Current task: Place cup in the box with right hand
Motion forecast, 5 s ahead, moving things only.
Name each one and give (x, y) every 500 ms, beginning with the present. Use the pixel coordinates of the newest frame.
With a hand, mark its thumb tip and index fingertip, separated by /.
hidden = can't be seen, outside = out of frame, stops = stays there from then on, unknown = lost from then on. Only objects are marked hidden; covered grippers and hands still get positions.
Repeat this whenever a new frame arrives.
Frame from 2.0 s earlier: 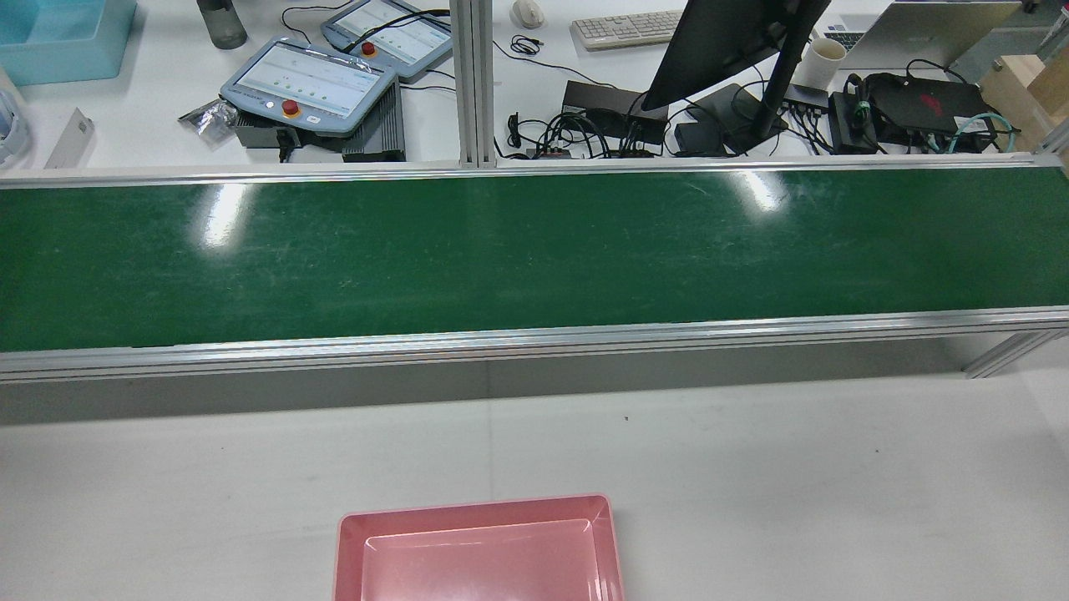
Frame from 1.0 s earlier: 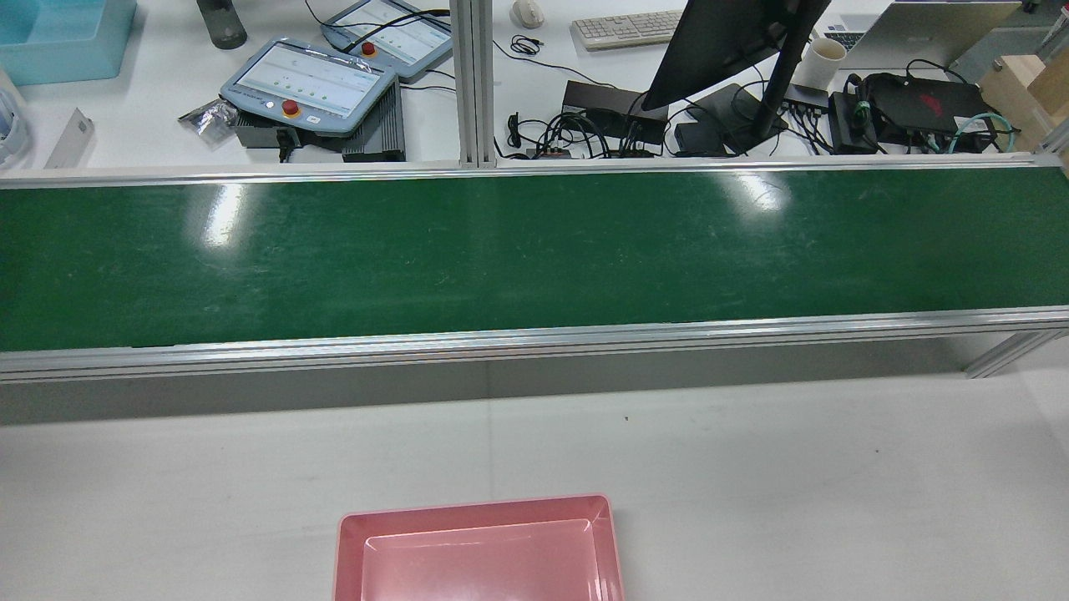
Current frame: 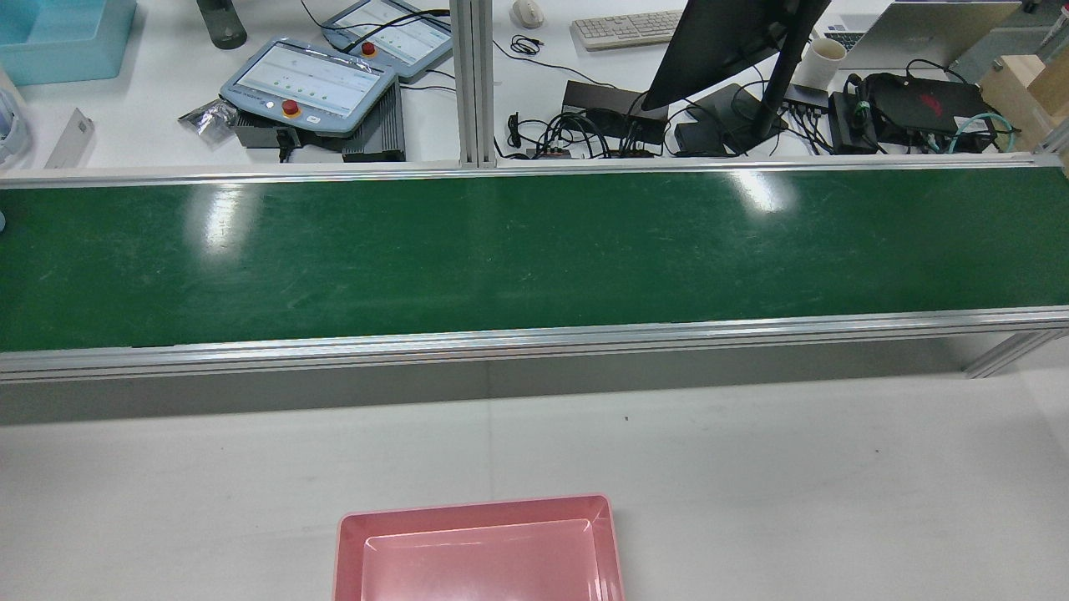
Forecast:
blue plastic cup: (0, 219) (15, 202) (51, 194) (98, 192) (145, 190) (194, 189) (241, 187) (289, 185) (335, 184) (381, 183) (427, 182)
right robot hand: outside outside outside outside (1037, 92)/(1056, 65) (1036, 85)/(1022, 72) (1035, 90)/(1021, 71) (1032, 94)/(1019, 69) (1013, 99)/(1000, 53) (994, 104)/(981, 37) (975, 109)/(962, 22)

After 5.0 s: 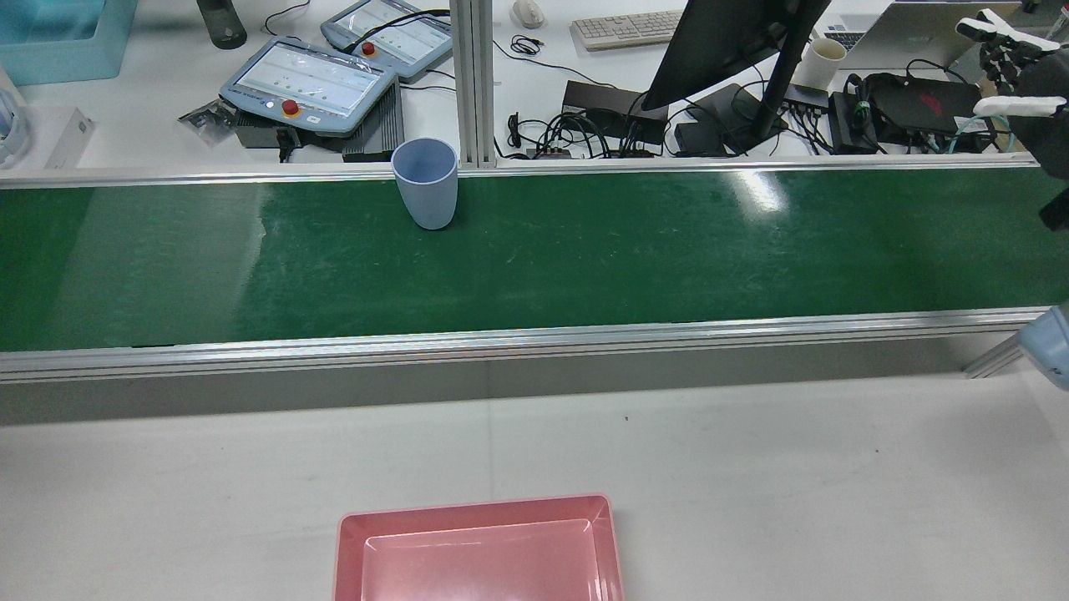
blue plastic cup: (426, 182) (472, 180) (517, 180) (563, 178) (606, 177) (649, 176) (692, 176) (737, 175) (777, 174) (822, 174) (860, 174)
right robot hand: (975, 109)/(962, 22) (956, 122)/(931, 37) (939, 133)/(917, 47) (921, 128)/(905, 53) (913, 132)/(895, 58) (896, 146)/(879, 74) (876, 163)/(861, 94) (866, 183)/(844, 109) (850, 179)/(834, 115) (842, 183)/(827, 123) (845, 178)/(838, 125)

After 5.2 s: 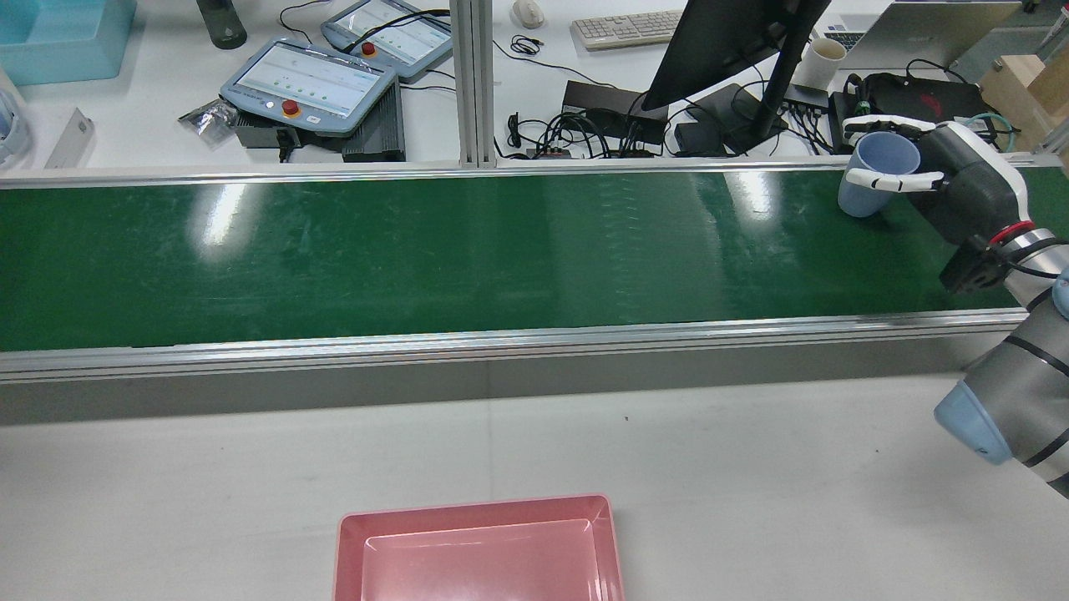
blue plastic cup: (877, 174) (884, 174) (833, 151) (701, 260) (580, 466) (548, 552) (541, 578) hidden hidden hidden hidden
right robot hand: (847, 175)/(844, 125) (849, 186)/(852, 137) (795, 161)/(790, 115) (665, 294)/(652, 245) (550, 520)/(523, 450) (556, 592)/(476, 521) (583, 599)/(457, 535) (577, 599)/(454, 534) (600, 546)/(493, 482) (668, 404)/(595, 354) (736, 262)/(697, 226)

